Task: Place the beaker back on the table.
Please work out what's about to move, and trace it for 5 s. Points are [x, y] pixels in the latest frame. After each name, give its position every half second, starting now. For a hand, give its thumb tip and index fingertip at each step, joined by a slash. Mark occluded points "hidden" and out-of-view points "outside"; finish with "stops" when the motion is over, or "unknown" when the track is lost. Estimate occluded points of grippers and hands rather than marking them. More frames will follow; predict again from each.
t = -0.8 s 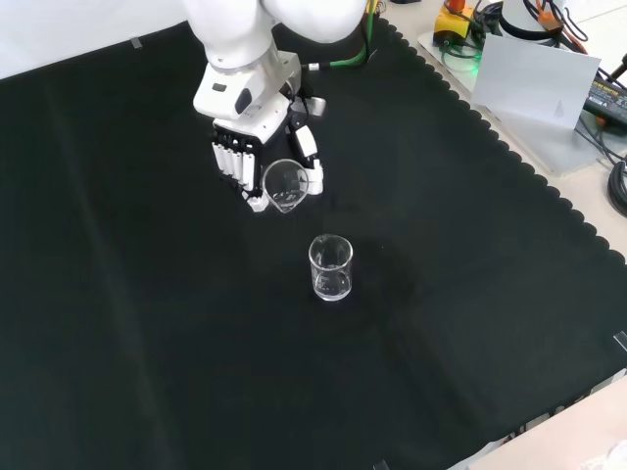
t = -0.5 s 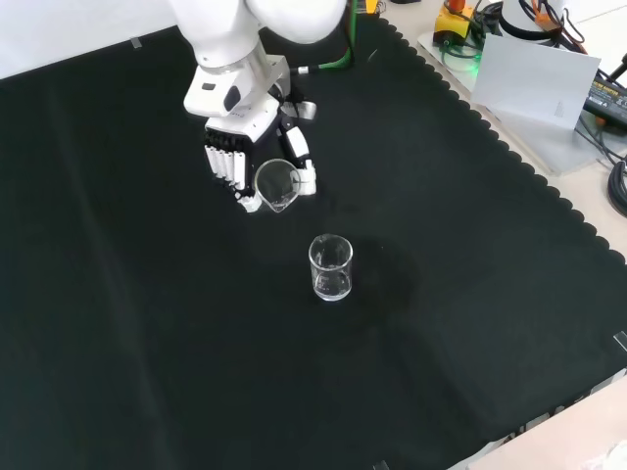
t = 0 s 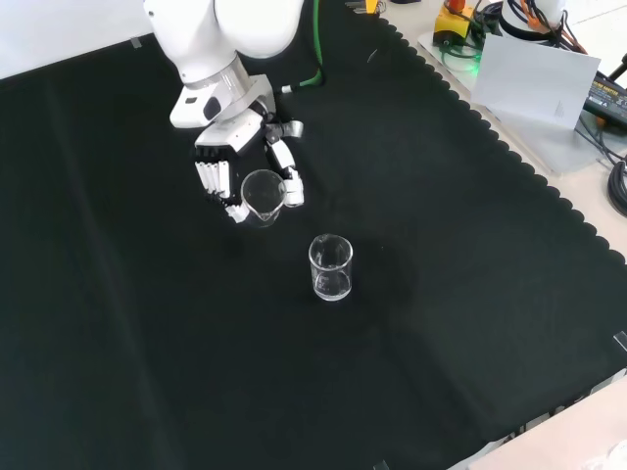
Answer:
clear glass beaker: [263, 199] [258, 208] [265, 215] [268, 226] [265, 234] [263, 240] [265, 244] [266, 248] [269, 251] [259, 253] [253, 254]
white five-fingered robot hand: [293, 202]/[240, 218] [288, 208]/[236, 225] [294, 213]/[243, 231] [297, 223]/[246, 241] [294, 232]/[243, 249] [292, 239]/[241, 256] [293, 243]/[242, 259] [295, 247]/[244, 262] [297, 249]/[248, 264] [288, 249]/[237, 262] [289, 239]/[225, 250]

